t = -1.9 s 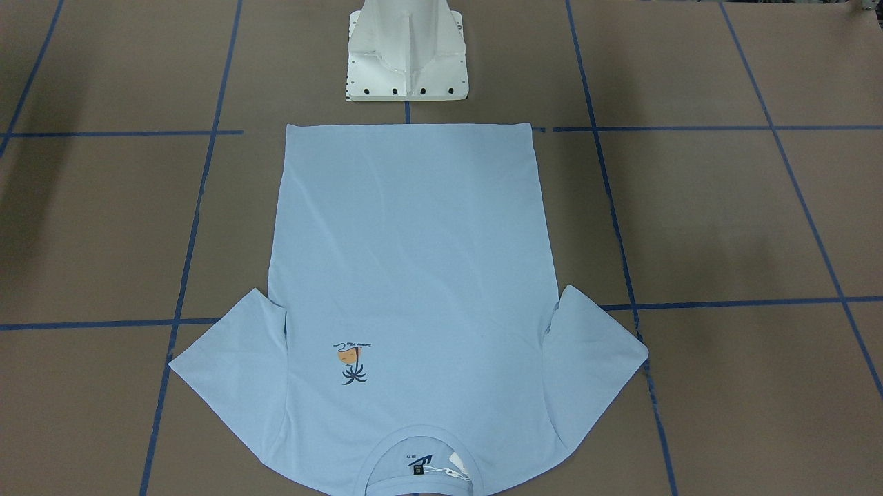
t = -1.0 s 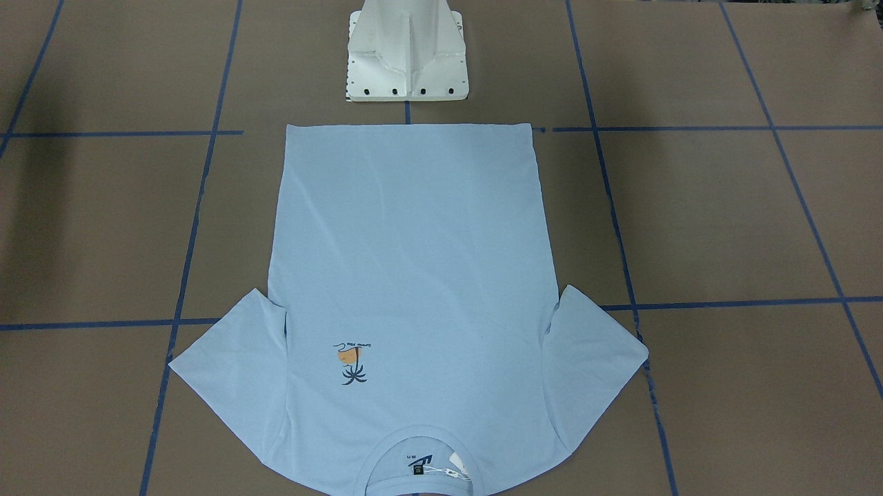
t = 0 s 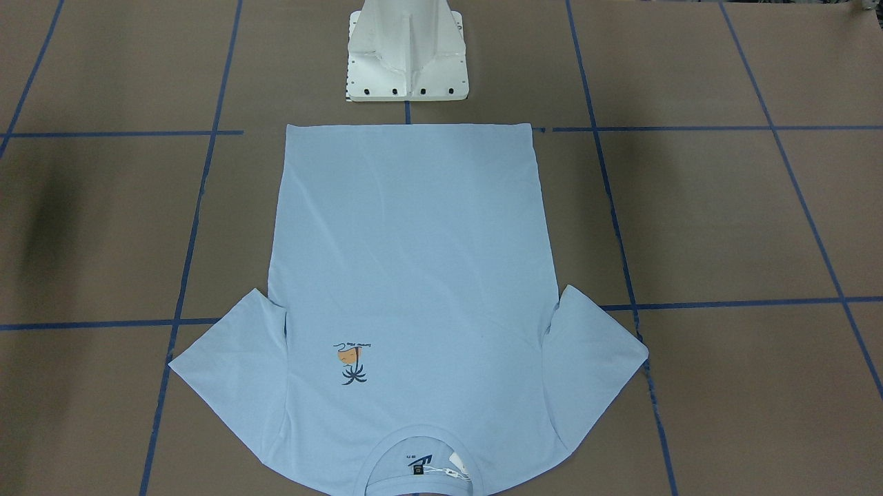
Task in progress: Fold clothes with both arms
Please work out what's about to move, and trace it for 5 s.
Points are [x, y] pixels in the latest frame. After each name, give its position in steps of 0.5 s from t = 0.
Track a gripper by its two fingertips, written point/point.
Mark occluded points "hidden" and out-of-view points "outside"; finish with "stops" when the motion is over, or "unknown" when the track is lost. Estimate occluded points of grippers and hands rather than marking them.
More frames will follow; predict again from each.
robot's right gripper: outside [118, 340]/[61, 354] [187, 352]/[137, 361] [197, 352]/[157, 359] [194, 353]/[160, 358] [186, 358]/[171, 360] [187, 361]/[187, 361] [248, 364]/[247, 364] [322, 358]/[321, 358] [334, 362]/[334, 362] [361, 358]/[328, 356]

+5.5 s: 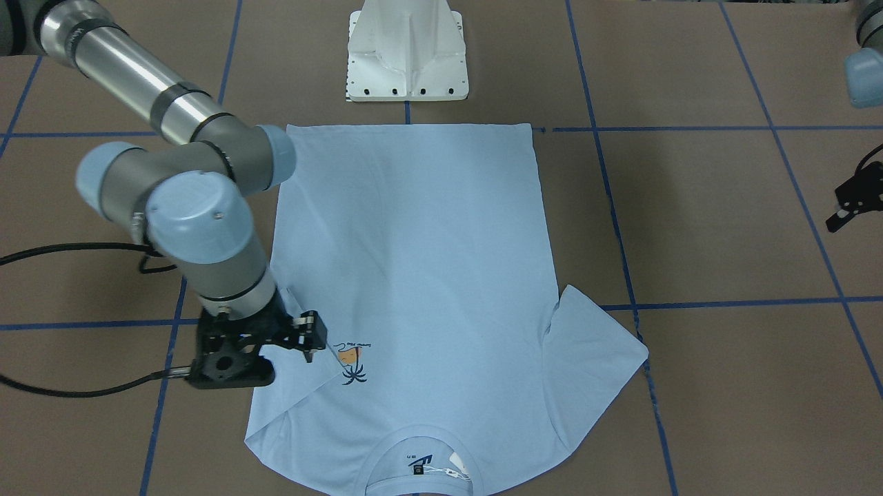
robot's left gripper: outside/[833, 228] [804, 302]/[753, 293] [725, 349]/[686, 347] [678, 348]/[641, 346] [655, 349]/[622, 349] [650, 357]/[621, 357] [644, 358]/[625, 358] [622, 360]/[621, 360] [551, 360]/[550, 360] [500, 354]/[499, 355] [500, 348]/[485, 349]
robot's right gripper: [310, 356]/[248, 359] [150, 373]/[79, 390] [121, 373]/[49, 392] stops

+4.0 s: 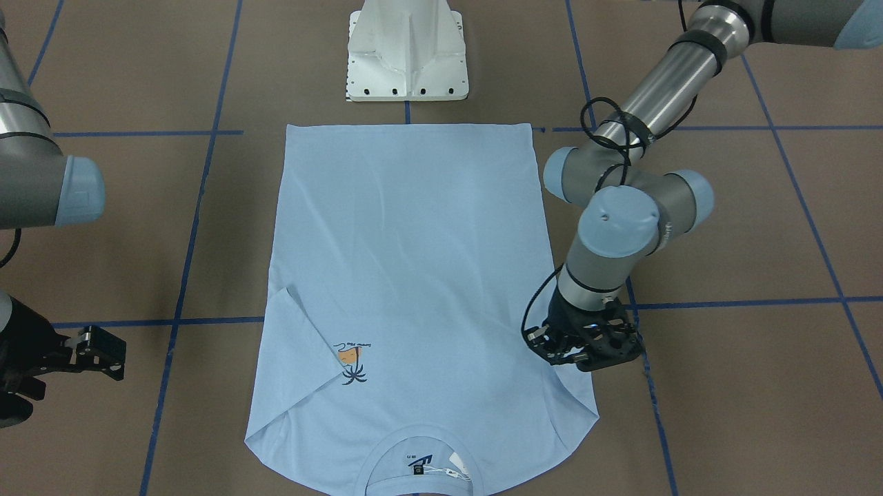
robot's left gripper: [554, 360]/[553, 360] [501, 354]/[500, 355] [500, 349]/[485, 350] [533, 308]/[488, 304] [563, 247]/[517, 237] [571, 179]/[530, 171] [537, 139]/[504, 134] [532, 132]/[507, 130] [536, 133]/[511, 133] stops
robot's right gripper: [120, 373]/[48, 391] [121, 373]/[49, 391] [121, 373]/[49, 390] [167, 342]/[101, 356] [246, 239]/[192, 245] [295, 138]/[251, 141] [303, 112]/[265, 114] stops

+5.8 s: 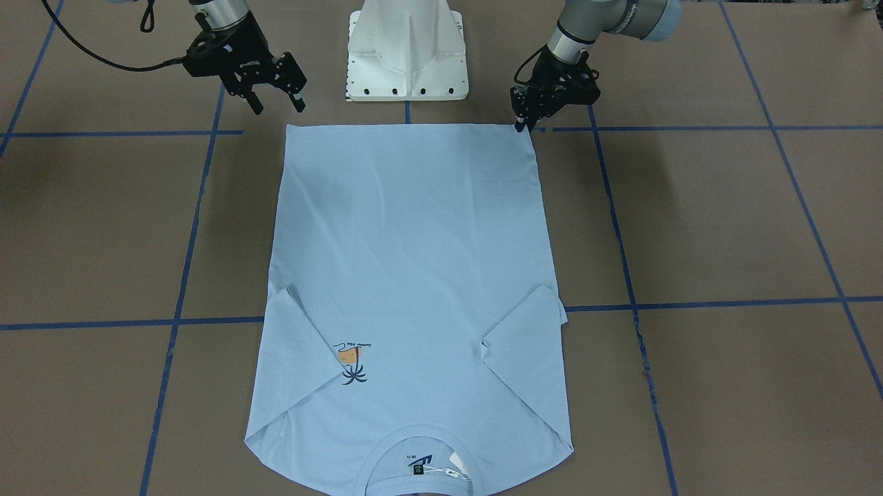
light blue T-shirt: [411, 316] [411, 316] [411, 316] [411, 316] [411, 316] [411, 312] [413, 301] [417, 284] [421, 266] [426, 280] [429, 295]
robot's left gripper: [528, 132]/[515, 132] [518, 129]/[517, 129] [514, 125]/[513, 125] [513, 124]/[513, 124] [513, 123]/[512, 123] [512, 123]/[512, 123] [501, 68]/[501, 68] [510, 19]/[509, 19] [542, 90]/[542, 90] [576, 170]/[576, 170] [584, 241]/[584, 241]
robot's right gripper: [301, 112]/[263, 114] [302, 110]/[266, 107] [297, 122]/[264, 114] [301, 133]/[271, 125] [296, 133]/[282, 129] [293, 130]/[292, 129] [282, 96]/[281, 96] [268, 64]/[267, 64] [277, 116]/[276, 116] [277, 190]/[276, 190] [279, 257]/[278, 257]

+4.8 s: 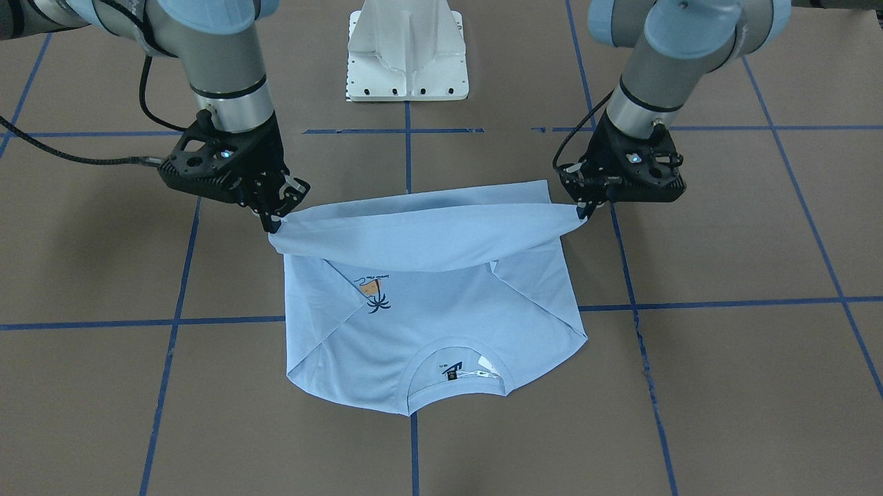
light blue T-shirt: [429, 295] [430, 297] [431, 298] [432, 299] [432, 299] [432, 299] [432, 299] [432, 299] [432, 299] [439, 302] [449, 306]
robot's left gripper: [582, 216]/[582, 216] [585, 272]/[585, 272] [586, 317]/[586, 317] [586, 324]/[585, 324] [595, 293]/[568, 290] [599, 215]/[555, 209] [573, 193]/[538, 192] [560, 192]/[537, 191] [556, 192]/[536, 192] [546, 192]/[545, 192] [562, 203]/[562, 203]
robot's right gripper: [275, 230]/[274, 230] [286, 297]/[285, 296] [285, 331]/[284, 331] [287, 341]/[285, 341] [305, 349]/[264, 341] [310, 349]/[255, 339] stops

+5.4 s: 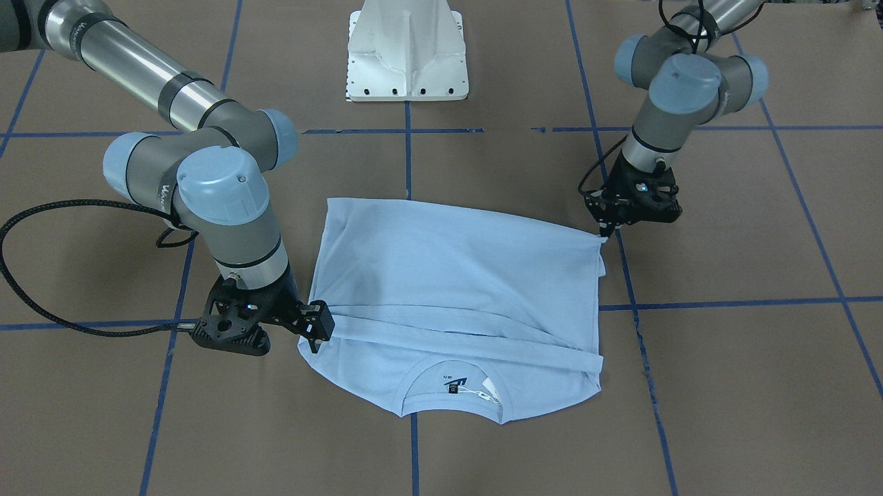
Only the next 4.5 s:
light blue T-shirt: [455, 309] [486, 326] [518, 344] [541, 357] stops
robot's left gripper: [604, 237]/[604, 237] [672, 316]/[671, 316] [713, 405]/[713, 405] [751, 416]/[720, 412] [756, 390]/[696, 378] [749, 385]/[691, 373] stops
robot's right gripper: [315, 348]/[260, 339] [316, 347]/[261, 338] [317, 346]/[262, 338] [334, 335]/[280, 328] [403, 316]/[351, 309] [423, 304]/[384, 299] [418, 302]/[385, 298] stops

